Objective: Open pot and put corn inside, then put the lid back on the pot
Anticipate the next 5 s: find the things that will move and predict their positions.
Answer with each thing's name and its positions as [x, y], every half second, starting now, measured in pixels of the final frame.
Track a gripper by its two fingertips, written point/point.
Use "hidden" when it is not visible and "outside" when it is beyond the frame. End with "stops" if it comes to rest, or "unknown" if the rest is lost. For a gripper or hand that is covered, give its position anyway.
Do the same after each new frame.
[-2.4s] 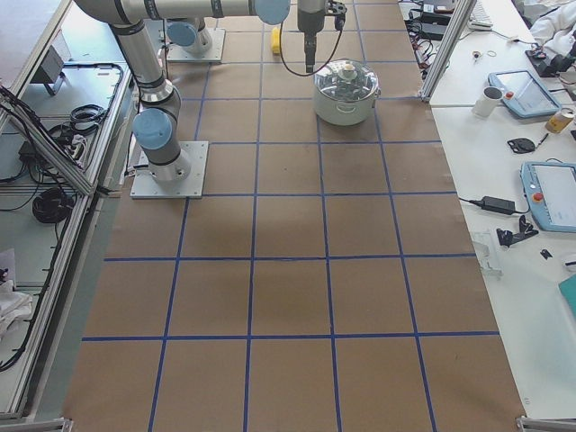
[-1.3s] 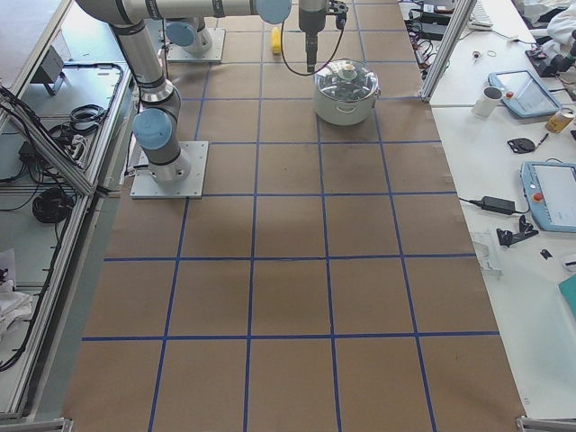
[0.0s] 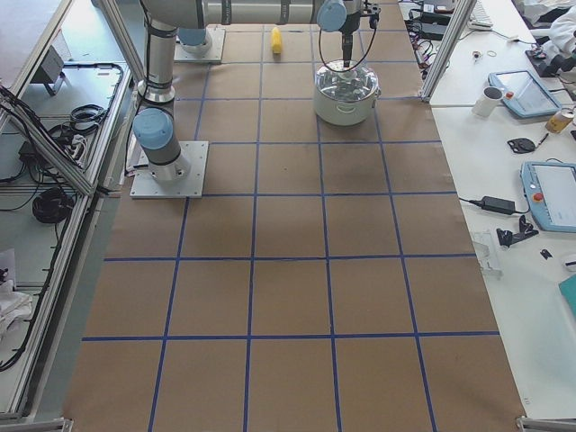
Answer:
glass pot lid: [347, 79] [347, 79] [347, 79] [347, 79] [347, 79] [346, 78] [339, 69] [332, 59] [325, 63] [317, 72] [315, 74]
yellow corn cob: [276, 41] [276, 41] [276, 41] [276, 41] [276, 41] [277, 39] [282, 31] [287, 23] hidden hidden hidden
robot's left gripper: outside/[302, 4] [276, 10]/[295, 15] [273, 19]/[291, 22] [268, 35]/[285, 36] [263, 41]/[280, 43] [264, 45]/[278, 46] [268, 45]/[275, 46] [280, 32]/[287, 32] [300, 14]/[307, 14] [324, 8]/[331, 6] [339, 24]/[347, 22]
robot's right gripper: [347, 54]/[347, 69] [353, 64]/[352, 79] [351, 65]/[350, 80] [350, 67]/[349, 80] [350, 70]/[350, 80] [351, 70]/[350, 78] [352, 54]/[352, 62] [338, 45]/[337, 53] [323, 58]/[322, 67] stops

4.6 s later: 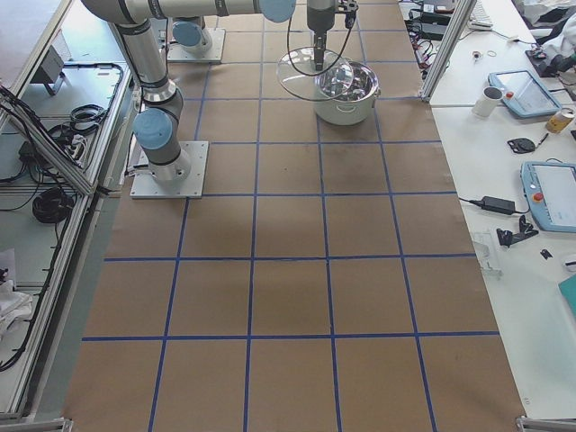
yellow corn cob: hidden [361, 31] [360, 39] [357, 57] [355, 68] [353, 73] [351, 78] [350, 84] [348, 89] stops
robot's left gripper: [328, 10]/[335, 8] [342, 29]/[350, 26] [355, 45]/[363, 43] [351, 62]/[359, 59] [347, 73]/[356, 71] [346, 76]/[354, 74] [344, 80]/[352, 78] [341, 83]/[349, 81] [336, 77]/[357, 72] [340, 54]/[363, 48] [340, 16]/[363, 10]

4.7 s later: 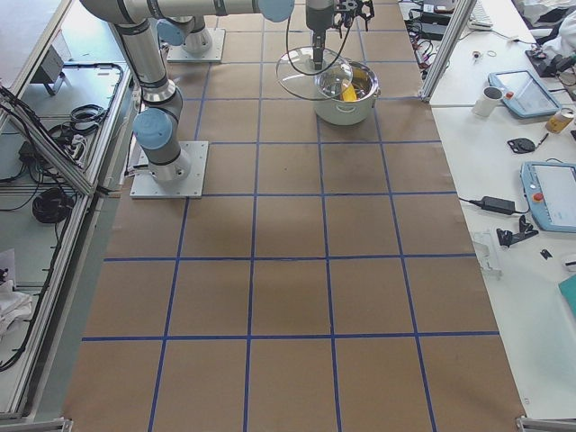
glass pot lid: [314, 74] [324, 71] [335, 69] [344, 67] [344, 72] [345, 76] stops
robot's left gripper: [341, 37]/[364, 30] [335, 8]/[357, 5] outside outside outside outside outside outside stops
robot's right gripper: [320, 60]/[319, 70] [324, 61]/[324, 70] [343, 59]/[341, 68] [348, 57]/[346, 65] [349, 63]/[347, 71] [349, 66]/[347, 74] stops

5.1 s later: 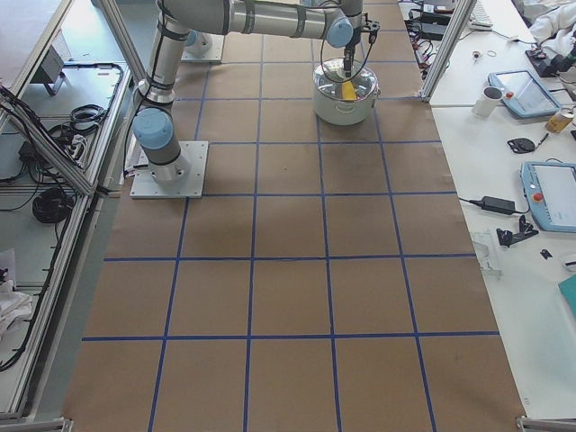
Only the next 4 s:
robot's right gripper: [350, 71]/[348, 78] [350, 71]/[349, 78] [351, 71]/[350, 78] [352, 71]/[350, 78] [351, 72]/[350, 79] [351, 70]/[349, 79] [347, 57]/[346, 72] [320, 51]/[317, 67] [305, 49]/[302, 66]

